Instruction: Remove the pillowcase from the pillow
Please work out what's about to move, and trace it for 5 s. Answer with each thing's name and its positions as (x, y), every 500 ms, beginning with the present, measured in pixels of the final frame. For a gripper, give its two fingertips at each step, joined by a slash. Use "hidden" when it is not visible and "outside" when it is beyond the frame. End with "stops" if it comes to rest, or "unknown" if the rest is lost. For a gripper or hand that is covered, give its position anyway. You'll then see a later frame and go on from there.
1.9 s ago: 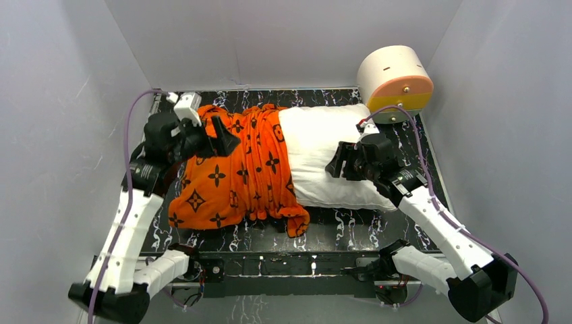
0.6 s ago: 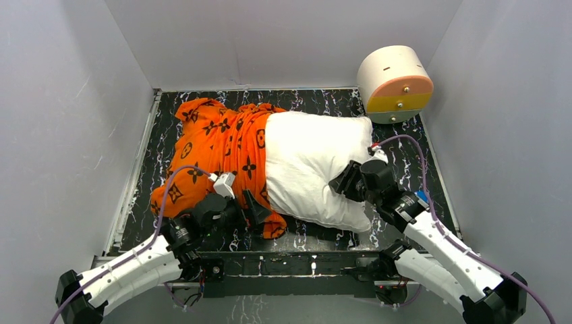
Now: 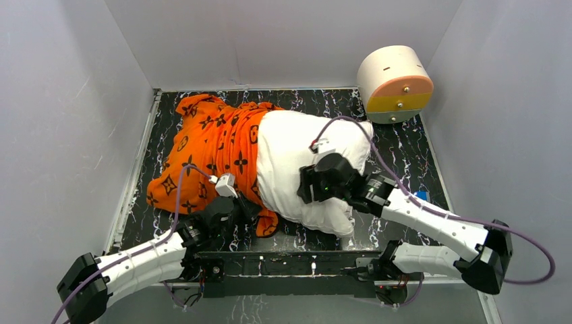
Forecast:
orange patterned pillowcase: (216, 161) (215, 160) (216, 160) (221, 163) (243, 165) (251, 163) (255, 168) stops
white pillow: (279, 166) (278, 166) (280, 166) (284, 164) (299, 163) (306, 164) (308, 168) stops
robot's left gripper: (261, 207)/(262, 207) (256, 208)/(257, 208) (252, 209)/(253, 209) (242, 206)/(243, 206) (225, 194)/(248, 195) (235, 187)/(237, 187) (202, 184)/(207, 182) (227, 175)/(255, 181) (249, 180)/(249, 180) (222, 177)/(227, 177) (210, 185)/(236, 186)
robot's right gripper: (298, 191)/(314, 186) (294, 178)/(317, 163) (279, 192)/(296, 173) (312, 179)/(312, 179) (330, 182)/(330, 182) (332, 183)/(332, 183) (342, 185)/(342, 185) (339, 186)/(339, 186) (336, 185)/(336, 185) stops

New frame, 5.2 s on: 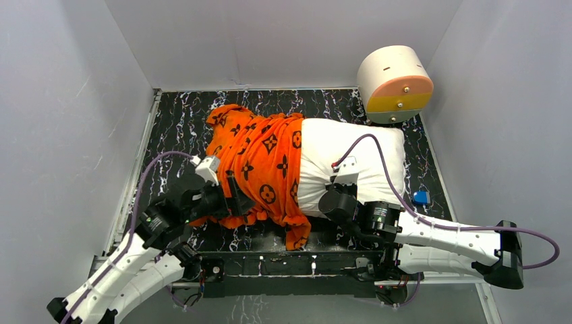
orange patterned pillowcase: (255, 172) (255, 171) (251, 166) (252, 158) (254, 161) (253, 161) (250, 156) (242, 161) (245, 173) (246, 180) (245, 180)
white pillow: (309, 168) (309, 168) (308, 165) (307, 160) (307, 161) (307, 161) (307, 160) (298, 163) (298, 166) (298, 168) (299, 170)
robot's left gripper: (235, 203)/(255, 202) (246, 212)/(260, 205) (247, 207)/(250, 206) (212, 187)/(213, 187) (223, 189)/(244, 187) (249, 202)/(264, 197) (234, 193)/(235, 193) (210, 190)/(211, 189) (179, 179)/(180, 178) (199, 183)/(226, 180) (233, 181)/(238, 181)
robot's right gripper: (334, 184)/(334, 184) (333, 183)/(333, 183) (330, 182)/(330, 182) (332, 179)/(332, 179) (334, 180)/(334, 180) (332, 180)/(332, 180) (331, 180)/(331, 180) (322, 177)/(322, 177) (327, 175)/(327, 175) (312, 185)/(328, 179) (314, 181)/(318, 180)

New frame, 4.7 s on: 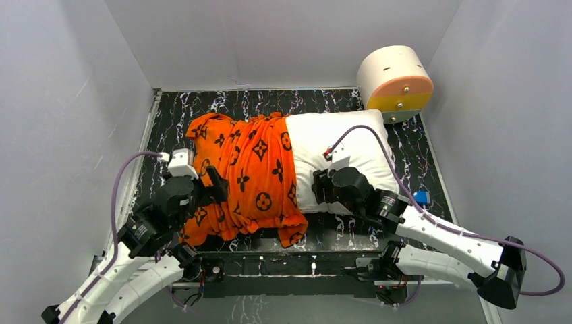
orange patterned pillowcase: (245, 180) (245, 181) (245, 181) (245, 182) (244, 183) (240, 183) (238, 183) (242, 183) (241, 184) (235, 191) (231, 192)
white pillow: (298, 168) (299, 171) (300, 174) (302, 178) (303, 182) (300, 181) (299, 181) (299, 181) (299, 181) (293, 183) (290, 182)
robot's left gripper: (200, 183)/(228, 180) (233, 180)/(236, 180) (218, 170)/(218, 170) (204, 151)/(233, 153) (210, 118)/(236, 114) (240, 127)/(251, 126) (205, 122)/(206, 122) (180, 121)/(195, 112) (253, 117)/(268, 120) (246, 129)/(246, 129) (197, 133)/(197, 133)
robot's right gripper: (311, 186)/(327, 179) (316, 180)/(318, 180) (319, 180)/(319, 180) (298, 153)/(321, 145) (305, 147)/(318, 147) (313, 165)/(320, 165) (315, 166)/(316, 166) (314, 165)/(316, 165) (315, 166)/(318, 167) (319, 169)/(320, 170) (318, 172)/(319, 172)

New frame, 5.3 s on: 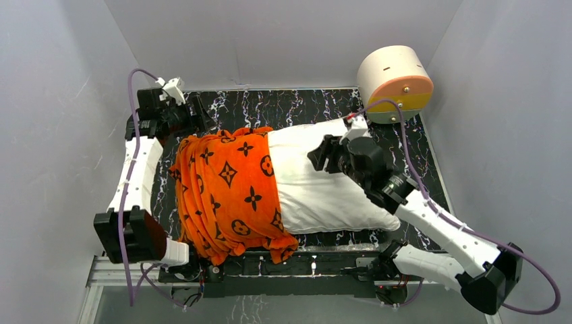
orange patterned pillowcase: (228, 192) (228, 192) (231, 191) (247, 185) (260, 180) (260, 180) (259, 180) (259, 179) (251, 176) stops
white pillow: (289, 182) (289, 182) (295, 182) (309, 181) (320, 179) stops
robot's left gripper: (197, 127)/(215, 123) (175, 153)/(197, 139) (206, 158)/(214, 152) (241, 143)/(246, 140) (219, 140)/(238, 131) (187, 177)/(208, 161) (214, 191)/(225, 181) (190, 176)/(191, 176) (155, 173)/(155, 173) (144, 162)/(145, 161) (119, 165)/(150, 149)
robot's right gripper: (309, 153)/(324, 152) (349, 139)/(376, 142) (372, 159)/(372, 159) (399, 158)/(400, 158) (365, 137)/(385, 141) (315, 174)/(331, 166) (314, 168)/(333, 162) (314, 166)/(334, 162) stops

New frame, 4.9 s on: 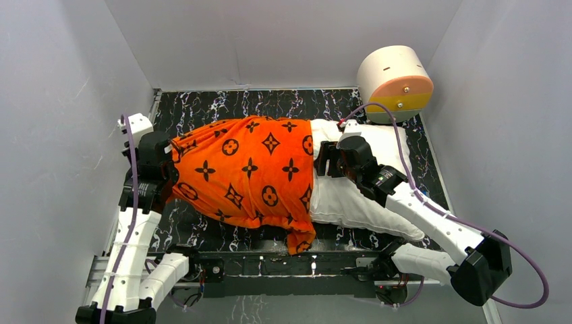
orange patterned pillowcase: (247, 174) (249, 178) (248, 178) (248, 174) (250, 163) (250, 159) (249, 159) (246, 158) (243, 157) (239, 155) (236, 154)
white pillow: (320, 175) (317, 175) (316, 174) (316, 173) (316, 171) (316, 168) (316, 168) (312, 166) (308, 164) (303, 161) (299, 159)
robot's left gripper: (133, 159)/(134, 159) (163, 153)/(192, 141) (229, 182)/(247, 177) (250, 200)/(271, 199) (239, 173)/(265, 171) (226, 198)/(248, 189) (247, 195)/(254, 192) (223, 188)/(223, 188) (219, 188)/(220, 188) stops
robot's right gripper: (316, 163)/(334, 161) (314, 161)/(332, 161) (311, 155)/(330, 157) (311, 153)/(330, 158) (314, 158)/(333, 161) (314, 156)/(334, 160) (316, 156)/(334, 159) (319, 153)/(333, 155) (313, 173)/(331, 164) (292, 203)/(306, 184) (286, 213)/(301, 191)

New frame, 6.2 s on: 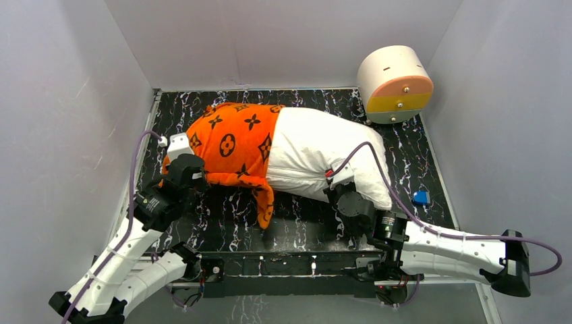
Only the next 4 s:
orange patterned pillowcase: (228, 150) (222, 152) (222, 152) (226, 154) (231, 156) (235, 158) (238, 172) (239, 178) (240, 181)
white pillow: (290, 153) (285, 152) (285, 153) (289, 154) (293, 156) (297, 158) (303, 162) (305, 165) (307, 166)
robot's left gripper: (197, 173)/(198, 173) (196, 175)/(197, 174) (199, 175)/(200, 175) (198, 176)/(199, 176) (201, 177)/(202, 177) (192, 174)/(193, 174) (183, 171)/(193, 169) (246, 166)/(262, 170) (271, 182)/(288, 191)
robot's right gripper: (331, 173)/(331, 173) (302, 189)/(322, 174) (283, 191)/(296, 166) (282, 173)/(290, 149) (286, 158)/(286, 158) (305, 169)/(305, 169) (319, 177)/(319, 177) (320, 186)/(320, 186) (322, 189)/(322, 189)

